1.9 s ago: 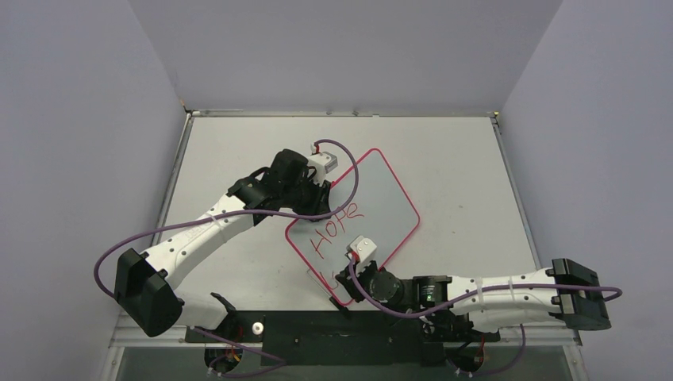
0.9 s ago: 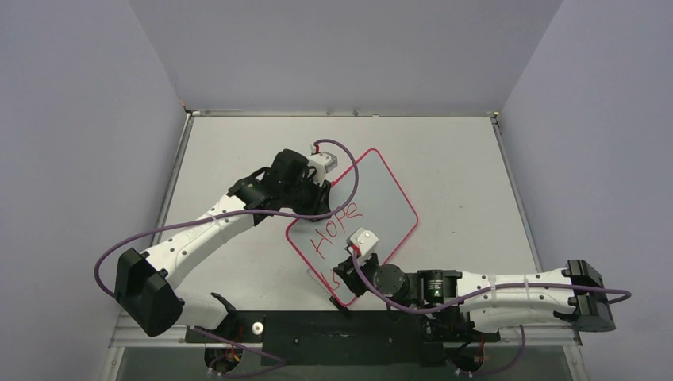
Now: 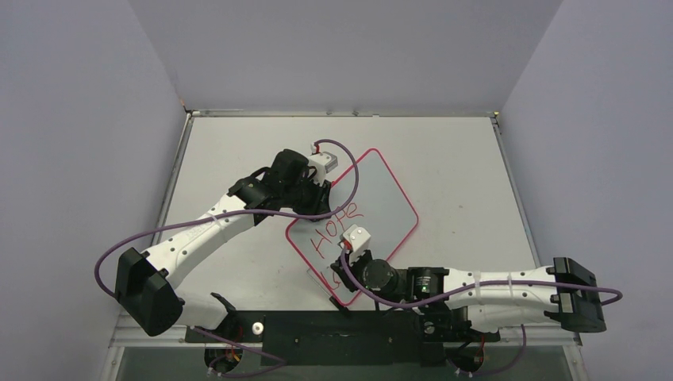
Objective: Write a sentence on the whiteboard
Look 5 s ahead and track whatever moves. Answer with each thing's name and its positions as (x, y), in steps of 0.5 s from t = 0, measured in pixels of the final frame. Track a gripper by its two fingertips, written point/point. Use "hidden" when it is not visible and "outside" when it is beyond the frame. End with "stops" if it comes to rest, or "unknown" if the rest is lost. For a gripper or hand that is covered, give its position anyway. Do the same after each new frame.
red marker: (335, 266) (345, 255) (343, 258) (342, 261) (344, 267) (349, 262) (349, 259) (348, 257) (349, 260) (350, 271) (350, 277)
robot's right gripper: (333, 263)/(335, 261) (343, 253)/(345, 251) (343, 258)/(346, 255) (338, 259)/(341, 256) (341, 264)/(343, 262) (348, 260)/(350, 258) (347, 256)/(350, 254) (345, 255)/(348, 252) (346, 256)/(349, 254) (347, 269)/(350, 267) (348, 276)/(350, 274)

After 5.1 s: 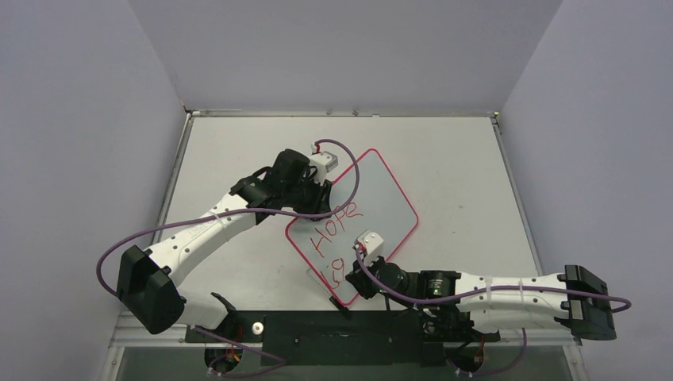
red marker: (350, 278) (349, 270) (355, 258) (357, 247) (352, 245) (351, 249) (354, 258) (354, 266) (355, 264) (356, 257) (355, 257)
robot's right gripper: (347, 275)/(350, 273) (346, 269)/(349, 267) (353, 254)/(356, 252) (354, 244)/(357, 242) (350, 242)/(353, 240) (348, 246)/(351, 244) (352, 259)/(355, 257) (351, 267)/(354, 265) (357, 260)/(360, 258) (354, 255)/(357, 253) (353, 255)/(357, 253)

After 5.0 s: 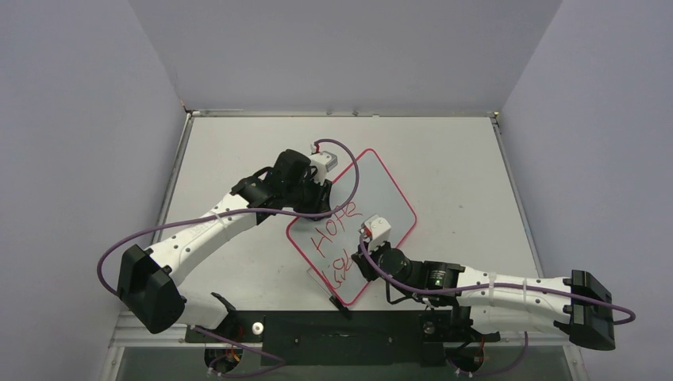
red marker: (355, 257) (363, 253) (368, 260) (364, 246) (362, 240) (366, 236) (371, 233) (365, 230) (360, 228) (367, 236) (370, 235)
robot's right gripper: (354, 254)/(357, 252) (360, 251)/(363, 249) (366, 258)/(369, 256) (363, 242)/(366, 241) (360, 238)/(363, 237) (364, 233)/(367, 232) (370, 231)/(373, 230) (359, 224)/(362, 223) (357, 225)/(360, 224) (364, 235)/(368, 234) (372, 249)/(375, 247)

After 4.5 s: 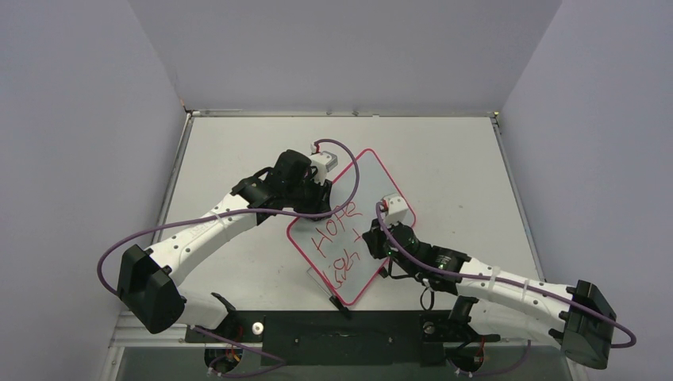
red marker: (367, 236) (370, 235) (374, 233) (377, 218) (374, 222) (373, 225) (375, 229) (377, 233) (379, 239) (382, 233) (384, 221)
robot's right gripper: (364, 235)/(367, 234) (372, 248)/(375, 247) (371, 228)/(374, 227) (376, 215)/(379, 214) (372, 220)/(376, 220) (370, 223)/(373, 222) (371, 230)/(375, 229) (378, 230)/(381, 229) (376, 239)/(379, 238) (385, 229)/(388, 229) (387, 216)/(390, 216)

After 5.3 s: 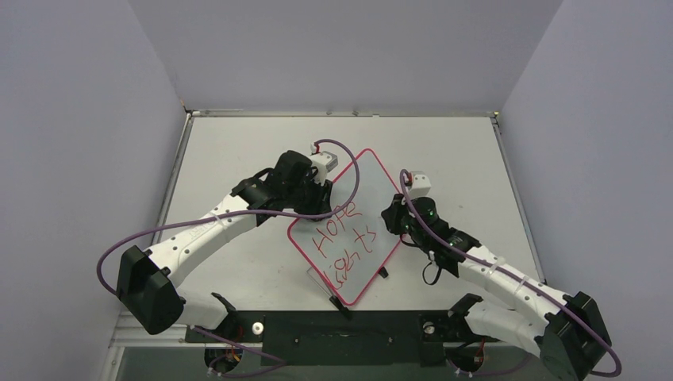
red marker: (386, 215) (388, 210) (389, 203) (386, 198) (387, 208) (389, 219) (390, 225) (390, 226) (390, 222) (389, 212) (387, 195)
robot's right gripper: (384, 213)/(387, 212) (384, 209)/(387, 209) (387, 206)/(390, 206) (383, 196)/(386, 195) (379, 198)/(382, 197) (385, 216)/(388, 216) (387, 226)/(390, 226) (388, 227)/(391, 227) (386, 219)/(389, 219) (389, 214)/(393, 214) (384, 190)/(387, 190)

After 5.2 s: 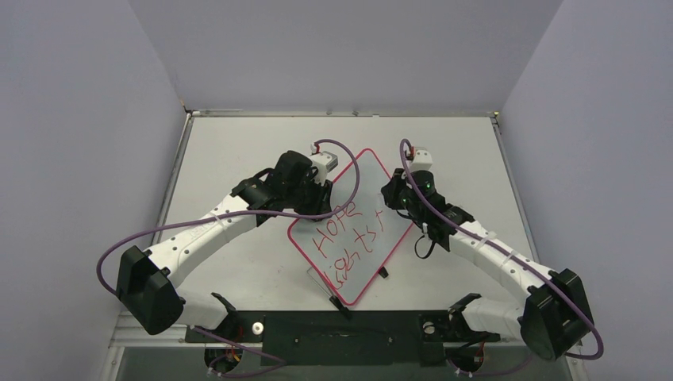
red marker: (386, 190) (390, 203) (396, 218) (395, 212) (394, 203) (395, 202) (399, 206) (400, 204) (400, 200) (400, 195) (397, 193)
robot's right gripper: (384, 189)/(387, 189) (387, 201)/(390, 201) (394, 217)/(397, 217) (390, 207)/(394, 207) (391, 201)/(394, 201) (393, 200)/(396, 200) (396, 206)/(399, 206) (400, 204)/(403, 204) (396, 200)/(399, 200) (398, 193)/(401, 194) (394, 191)/(397, 192)

